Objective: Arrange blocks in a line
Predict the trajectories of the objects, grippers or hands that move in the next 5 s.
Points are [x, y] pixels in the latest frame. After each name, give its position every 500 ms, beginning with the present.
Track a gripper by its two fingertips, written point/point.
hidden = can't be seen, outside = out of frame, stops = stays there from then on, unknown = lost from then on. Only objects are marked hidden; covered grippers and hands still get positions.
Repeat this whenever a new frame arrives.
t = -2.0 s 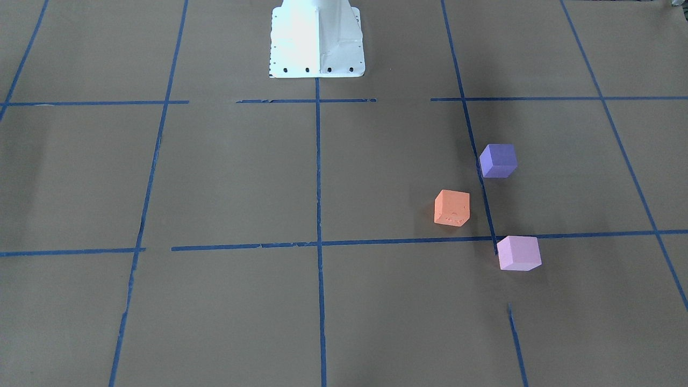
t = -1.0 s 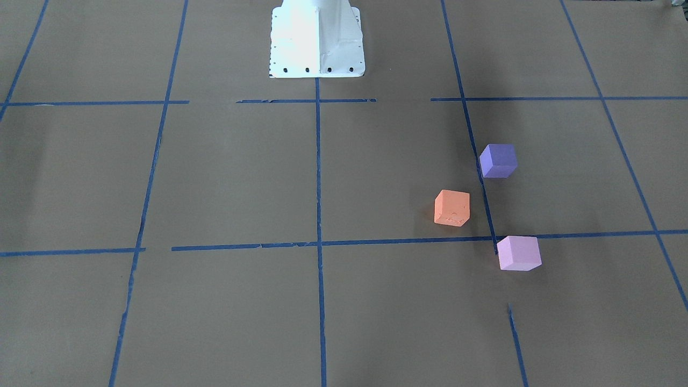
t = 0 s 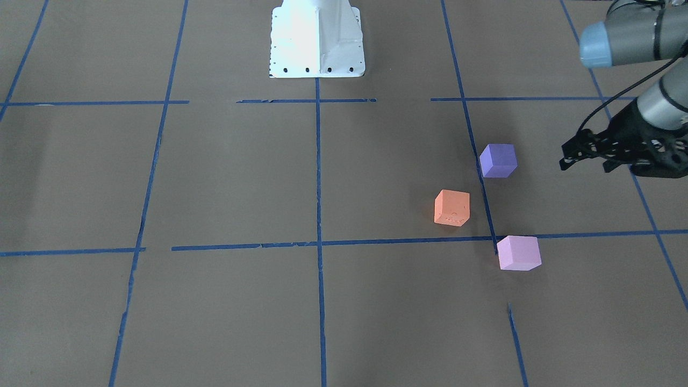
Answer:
orange block: [451, 207] [451, 207] [451, 207] [451, 207] [451, 207] [451, 207] [451, 207] [451, 207] [450, 209] [471, 205] [508, 196]
robot's left gripper: [606, 168]/[565, 166] [530, 185]/[490, 182] [486, 192]/[448, 185] [480, 200]/[443, 193] [474, 201]/[438, 193] [470, 204]/[434, 197] [467, 205]/[432, 200] [465, 205]/[431, 200] [458, 205]/[433, 201] [481, 207]/[457, 204] [522, 191]/[497, 188]

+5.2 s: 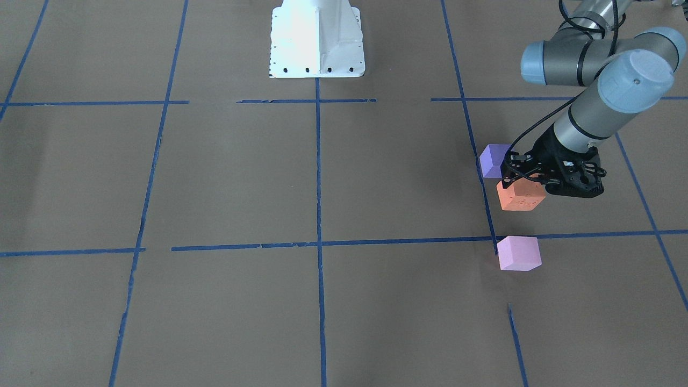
orange block: [520, 193] [521, 196] [521, 199] [520, 202] [514, 204] stops
robot's left gripper: [528, 188]/[505, 185] [533, 187]/[510, 184] [533, 191]/[511, 188] [529, 199]/[508, 197] [522, 202]/[501, 200] [518, 201]/[497, 199] [524, 200]/[493, 197] [526, 199]/[491, 196] [532, 193]/[495, 190] [564, 188]/[524, 186] [664, 175]/[621, 171]

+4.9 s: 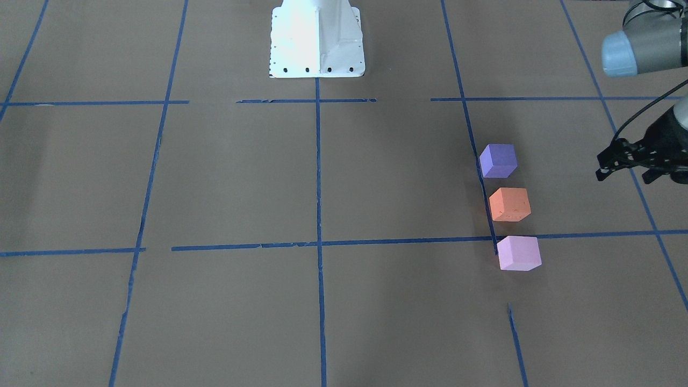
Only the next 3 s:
robot's left gripper: [641, 180]/[598, 177] outside/[665, 144] outside/[668, 131] outside/[685, 129] outside outside outside

